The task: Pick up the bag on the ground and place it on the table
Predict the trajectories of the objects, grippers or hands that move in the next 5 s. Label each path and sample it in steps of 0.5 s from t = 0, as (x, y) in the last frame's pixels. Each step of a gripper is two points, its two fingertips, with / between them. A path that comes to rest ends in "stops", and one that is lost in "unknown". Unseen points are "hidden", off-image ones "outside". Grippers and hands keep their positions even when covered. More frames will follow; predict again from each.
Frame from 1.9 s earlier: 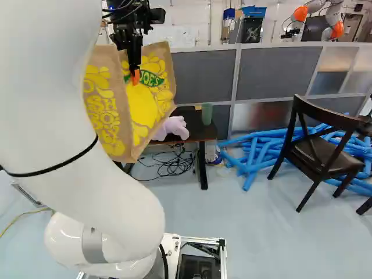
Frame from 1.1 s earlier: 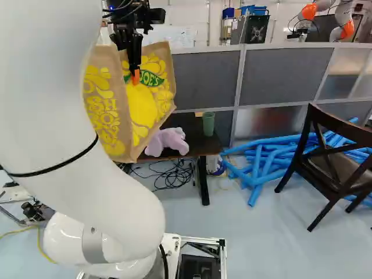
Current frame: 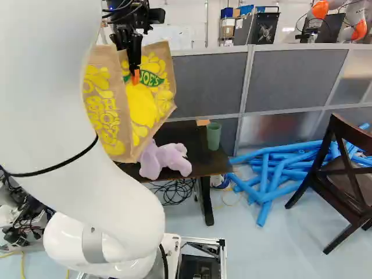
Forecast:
burlap tote bag with yellow lemon print: (126, 100) (127, 99) (131, 96) (136, 92) (140, 89) (144, 87) (147, 84) (149, 82) (151, 81) (152, 79) (153, 78)
black gripper with orange fingertips: (135, 85)/(137, 83) (136, 84)/(138, 83) (138, 83)/(141, 81) (142, 80)/(144, 79) (146, 78)/(148, 77) (149, 76)/(151, 75) (151, 75)/(153, 74) stops

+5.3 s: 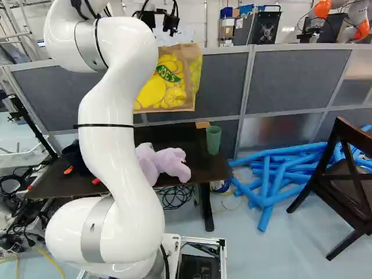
burlap tote bag with yellow lemon print: (153, 78) (153, 78) (153, 78) (155, 83) (158, 89) (162, 96) (163, 102) (165, 109) (166, 114) (167, 116) (168, 118)
black gripper with orange fingertips: (154, 76)/(155, 74) (154, 76)/(155, 74) (154, 76)/(155, 74) (156, 80)/(157, 78) (159, 86)/(160, 84) (162, 92)/(163, 91) (162, 99)/(164, 97) (163, 106)/(164, 104) (163, 111)/(164, 110) (164, 113)/(165, 111) (166, 115)/(167, 113)

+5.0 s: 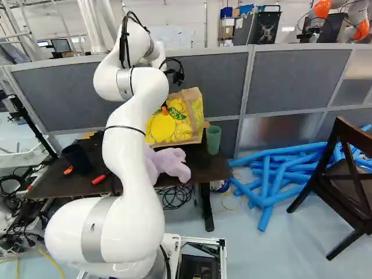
black gripper with orange fingertips: (166, 115)/(167, 113) (166, 115)/(167, 112) (163, 115)/(169, 109) (162, 114)/(170, 106) (162, 110)/(169, 102) (160, 105)/(168, 98) (159, 100)/(166, 93) (157, 95)/(165, 88) stops

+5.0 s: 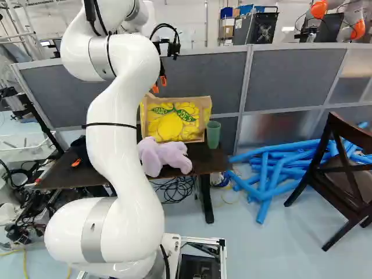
burlap tote bag with yellow lemon print: (175, 119) (178, 113) (181, 108) (183, 104) (184, 101) stops
black gripper with orange fingertips: (156, 93)/(164, 86) (156, 93)/(164, 86) (156, 93)/(164, 86) (156, 93)/(164, 86) (156, 93)/(164, 86) (156, 93)/(164, 86) (158, 94)/(164, 86) (161, 97)/(164, 88) (165, 100)/(163, 92) (171, 105)/(163, 96) (176, 110)/(165, 100)

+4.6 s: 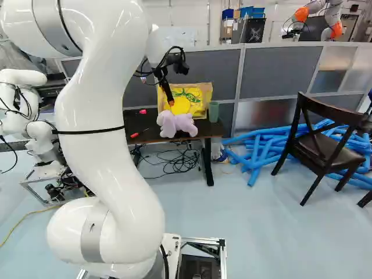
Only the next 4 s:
black gripper with orange fingertips: (172, 106)/(163, 97) (177, 111)/(166, 101) (182, 117)/(167, 110) (186, 122)/(169, 119) (188, 127)/(169, 125) (189, 131)/(169, 131) (189, 135)/(169, 135) stops

